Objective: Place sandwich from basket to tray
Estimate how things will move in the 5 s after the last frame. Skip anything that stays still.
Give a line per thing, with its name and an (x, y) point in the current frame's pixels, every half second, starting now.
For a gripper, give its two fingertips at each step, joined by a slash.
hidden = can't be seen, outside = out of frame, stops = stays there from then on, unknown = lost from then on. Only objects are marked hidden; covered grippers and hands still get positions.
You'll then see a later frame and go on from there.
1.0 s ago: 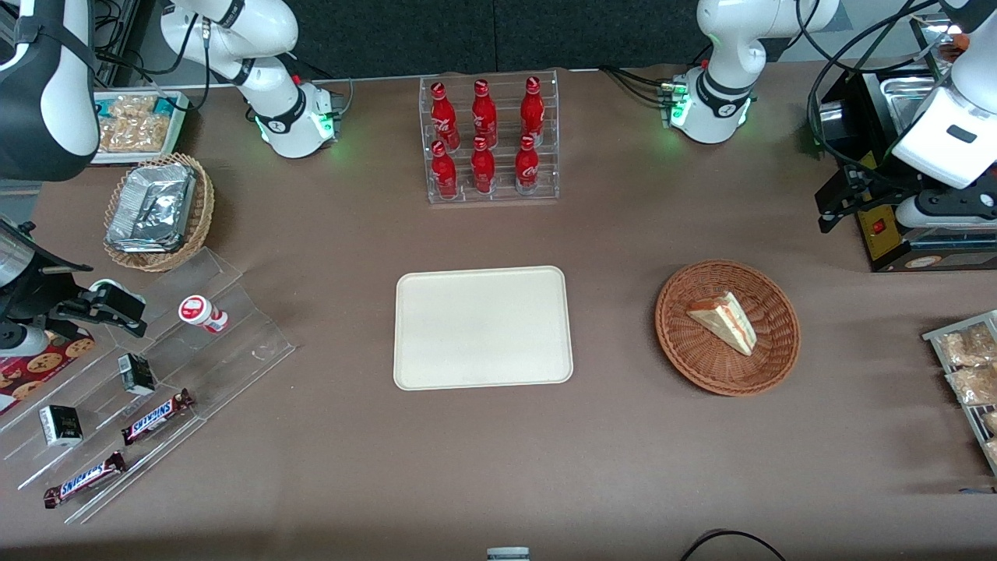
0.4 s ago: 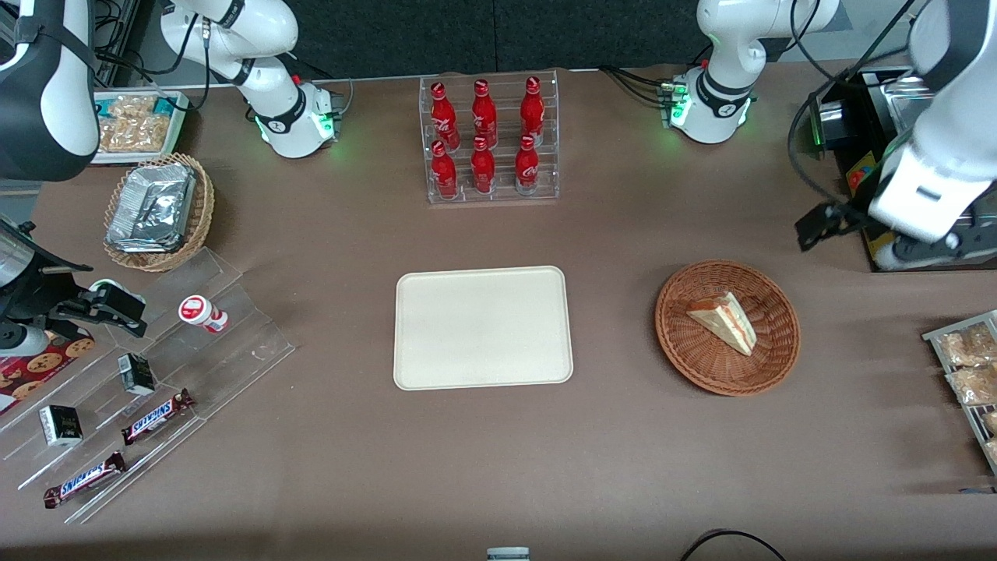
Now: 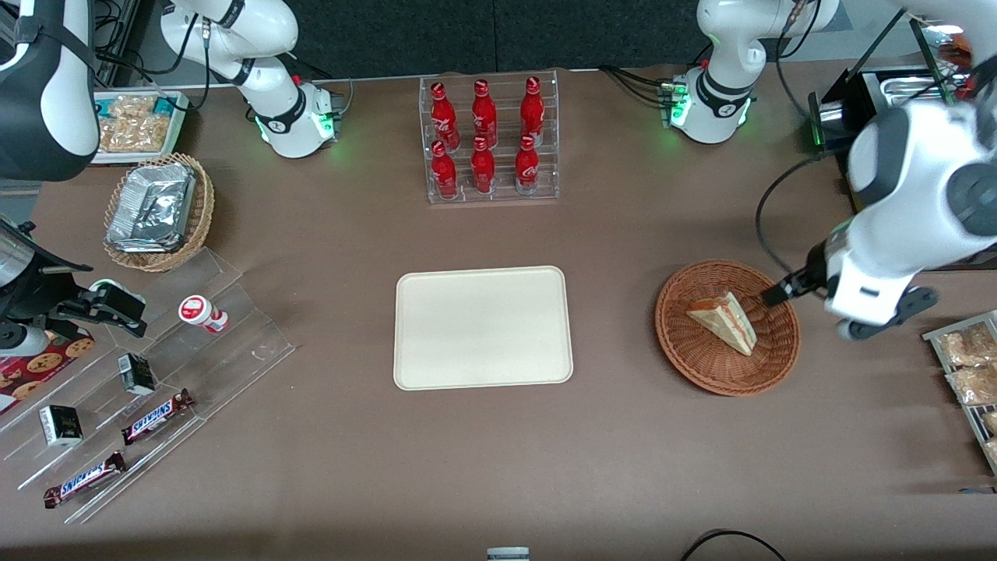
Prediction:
triangular sandwich: (724, 321) (724, 321) (724, 321) (723, 319) (722, 317) (721, 315) (624, 296) (538, 303) (500, 318) (488, 327) hidden
gripper: (769, 299)/(815, 275) (737, 324)/(768, 294) (723, 322)/(749, 292) (718, 327)/(741, 299) (723, 322)/(732, 311) (718, 302)/(725, 297) (616, 273)/(626, 271) (530, 277)/(539, 277) (499, 302)/(507, 302) (488, 319)/(494, 319) (475, 321)/(503, 321)

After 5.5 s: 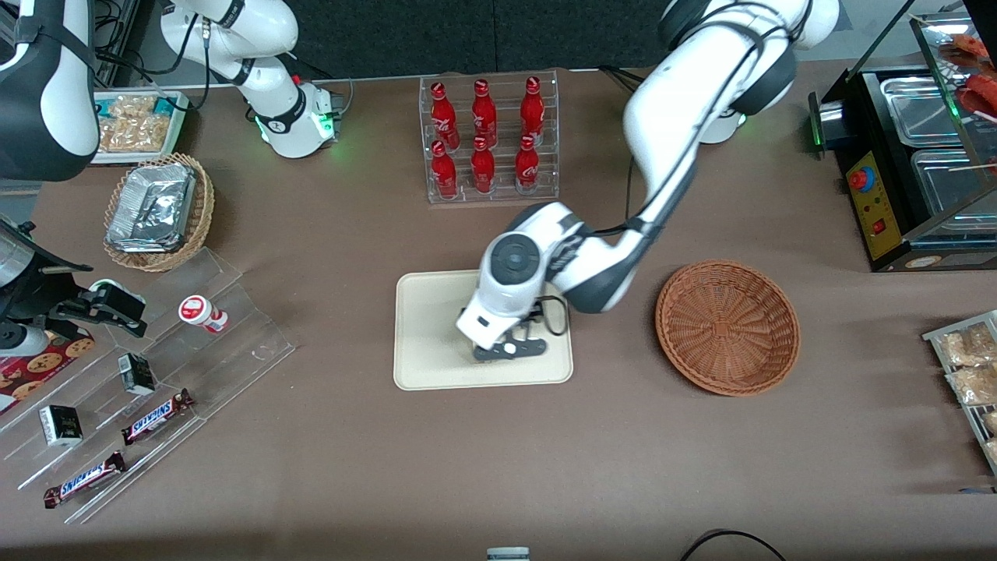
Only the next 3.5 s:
gripper: (478, 330)/(521, 325) (569, 323)/(616, 319) (672, 284)/(720, 282) (753, 239)/(809, 234) (785, 212)/(849, 208) (792, 205)/(858, 201) (788, 206)/(854, 203) (809, 204)/(877, 205)

